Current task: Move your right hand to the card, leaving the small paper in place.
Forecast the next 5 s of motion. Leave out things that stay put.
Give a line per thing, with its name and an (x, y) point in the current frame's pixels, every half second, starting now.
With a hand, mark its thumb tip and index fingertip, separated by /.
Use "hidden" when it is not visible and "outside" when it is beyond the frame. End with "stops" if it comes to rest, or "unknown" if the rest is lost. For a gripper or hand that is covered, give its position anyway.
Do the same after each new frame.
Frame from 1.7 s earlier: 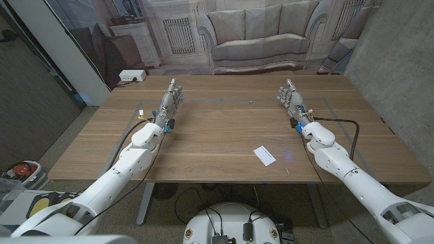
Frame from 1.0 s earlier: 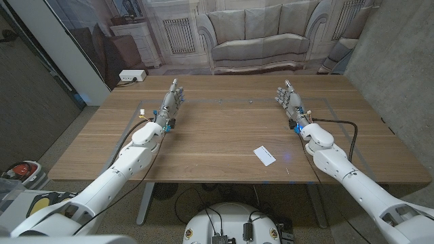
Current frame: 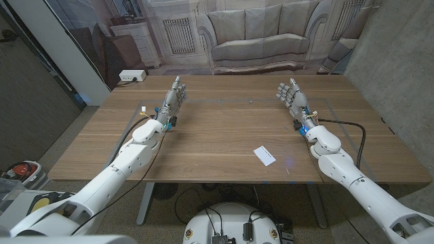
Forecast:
right robot hand: (292, 79)/(281, 84) (293, 78)/(282, 83) (294, 78)/(283, 81) (296, 78)/(283, 80) (298, 78)/(285, 79) (298, 78)/(284, 79) (296, 81)/(281, 80) (296, 82)/(281, 81) (296, 85)/(281, 81) (293, 88)/(280, 82) (289, 91)/(279, 84)

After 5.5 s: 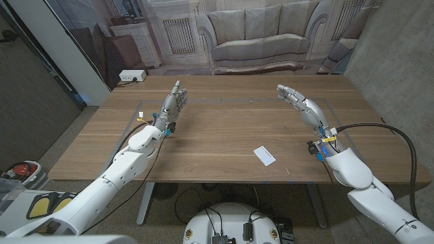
right robot hand: (285, 94)/(278, 85) (284, 98)/(277, 87) (283, 103)/(276, 89) (279, 107)/(273, 92) (273, 112)/(269, 95) (265, 118)/(262, 99) (259, 122)/(258, 102) (255, 126)/(255, 105) (252, 129)/(252, 107) (250, 134)/(250, 111) (246, 137)/(247, 115)

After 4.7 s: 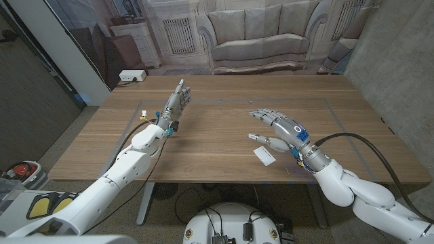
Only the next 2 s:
right robot hand: (249, 136)/(250, 113) (245, 138)/(245, 116) (241, 140)/(242, 119) (239, 142)/(240, 121) (238, 144)/(239, 125)

